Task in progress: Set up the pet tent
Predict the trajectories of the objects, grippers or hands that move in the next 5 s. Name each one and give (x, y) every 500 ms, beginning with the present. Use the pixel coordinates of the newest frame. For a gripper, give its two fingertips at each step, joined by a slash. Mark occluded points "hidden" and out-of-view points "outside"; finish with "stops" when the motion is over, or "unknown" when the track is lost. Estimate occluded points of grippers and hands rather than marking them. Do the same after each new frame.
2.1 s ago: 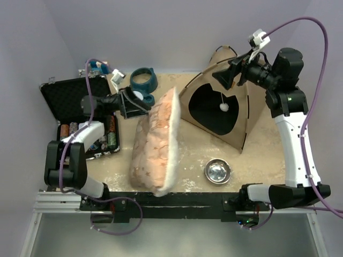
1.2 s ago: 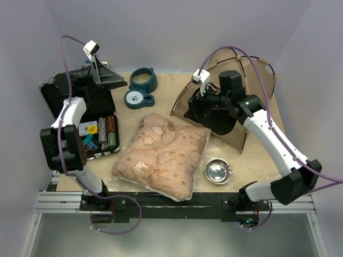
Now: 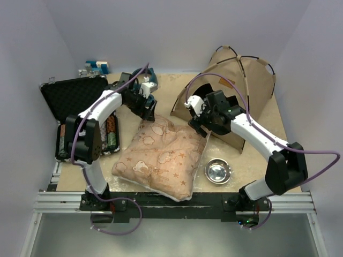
peach and white cushion: (162, 156) (162, 156) (160, 101) (143, 132) (137, 143) (137, 143) (143, 134) (166, 130) (195, 130) (199, 129) (202, 127)
robot's left gripper: (143, 113)/(154, 121) (152, 123)/(154, 124) (144, 85)/(144, 85) (130, 144)/(129, 165) (101, 121)/(118, 122) (97, 149)/(112, 138) (112, 141)/(113, 141) (158, 134)/(159, 134) (189, 121)/(189, 121) (200, 121)/(200, 121) (194, 118)/(194, 118)
robot's right gripper: (198, 132)/(207, 117) (197, 138)/(198, 136) (196, 98)/(197, 95) (187, 134)/(193, 115) (163, 120)/(174, 109) (155, 129)/(166, 121) (158, 128)/(158, 128) (177, 127)/(177, 127) (212, 133)/(213, 133) (209, 143)/(209, 143) (203, 122)/(205, 123)

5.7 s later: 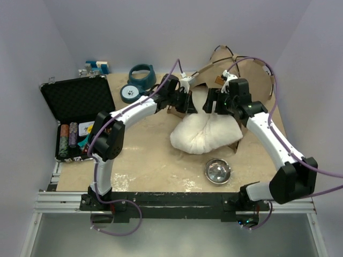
peach and white cushion: (206, 124) (204, 119) (208, 123) (209, 122) (211, 121) (219, 118) (222, 117) (222, 118) (222, 118) (219, 111) (216, 108)
robot's left gripper: (197, 113)/(197, 113) (201, 100)/(201, 100) (197, 99)/(207, 104) (168, 108)/(179, 119) (176, 143)/(184, 150) (197, 117)/(202, 120) (205, 112)/(210, 114) (199, 110)/(206, 128) (223, 116)/(221, 136) (226, 102)/(227, 102) (237, 113)/(239, 117)
robot's right gripper: (203, 108)/(218, 108) (204, 106)/(221, 102) (206, 97)/(224, 88) (215, 71)/(237, 64) (220, 64)/(242, 58) (233, 67)/(234, 67) stops

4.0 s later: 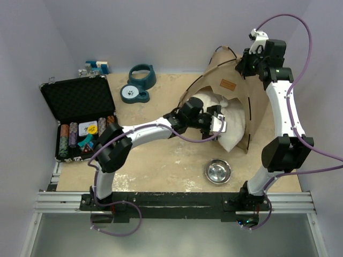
peach and white cushion: (222, 118) (219, 110) (216, 109) (218, 111) (215, 112) (202, 112) (196, 113) (203, 116) (211, 118) (211, 118) (217, 116)
tan fabric pet tent: (229, 98) (228, 98) (227, 98) (227, 98) (222, 97) (209, 95) (202, 93) (206, 96) (210, 101) (210, 100) (221, 101)
robot's left gripper: (223, 116)/(221, 136) (226, 101)/(227, 102) (237, 113)/(239, 118) (204, 90)/(209, 104) (203, 110)/(205, 115) (197, 99)/(202, 115) (169, 104)/(172, 119) (199, 120)/(197, 135) (189, 117)/(186, 131) (172, 104)/(176, 111) (193, 98)/(194, 99)
robot's right gripper: (237, 68)/(238, 68) (236, 68)/(237, 68) (235, 68)/(236, 68) (235, 68)/(236, 68) (235, 68)/(236, 68) (228, 69)/(238, 67) (221, 71)/(234, 67) (226, 72)/(239, 70) (224, 81)/(239, 73) (228, 82)/(244, 72) (243, 88)/(243, 88)

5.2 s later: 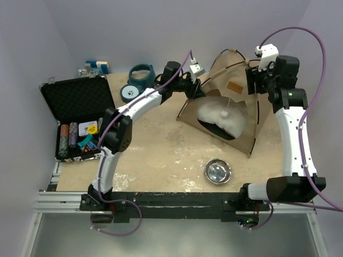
teal pet bowl holder: (139, 84) (139, 84) (139, 84) (139, 85) (139, 102) (139, 109) (139, 110) (139, 110) (145, 108) stops
robot's left gripper: (204, 92)/(206, 95) (176, 70)/(185, 81) (145, 72)/(158, 77) (145, 76)/(155, 83) (148, 92)/(149, 93) (139, 97)/(148, 93) (134, 98)/(143, 111) (134, 112)/(136, 119) (143, 112)/(149, 117) (147, 95)/(158, 107) (191, 147)/(197, 160)
robot's right gripper: (249, 84)/(266, 79) (249, 67)/(271, 61) (242, 68)/(263, 62) (240, 73)/(261, 67) (240, 73)/(260, 67) (240, 73)/(260, 67) (240, 73)/(261, 67) (240, 74)/(260, 67) (240, 75)/(260, 68) (240, 75)/(260, 68) (245, 75)/(267, 67)

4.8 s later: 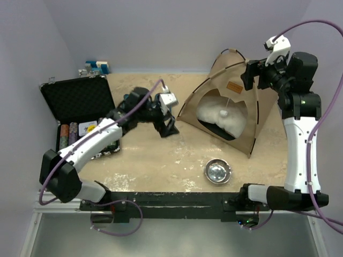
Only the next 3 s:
stainless steel bowl: (218, 171) (218, 171) (213, 168) (161, 119) (135, 102) stops
robot's left gripper: (172, 116)/(179, 131) (198, 157)/(205, 167) (210, 163)/(211, 163) (161, 112)/(161, 112) (125, 92)/(125, 92) (126, 93)/(130, 96) (120, 77)/(132, 88)
robot's right gripper: (242, 75)/(264, 68) (243, 78)/(265, 70) (239, 84)/(260, 76) (235, 78)/(256, 69) (203, 84)/(219, 68) stops

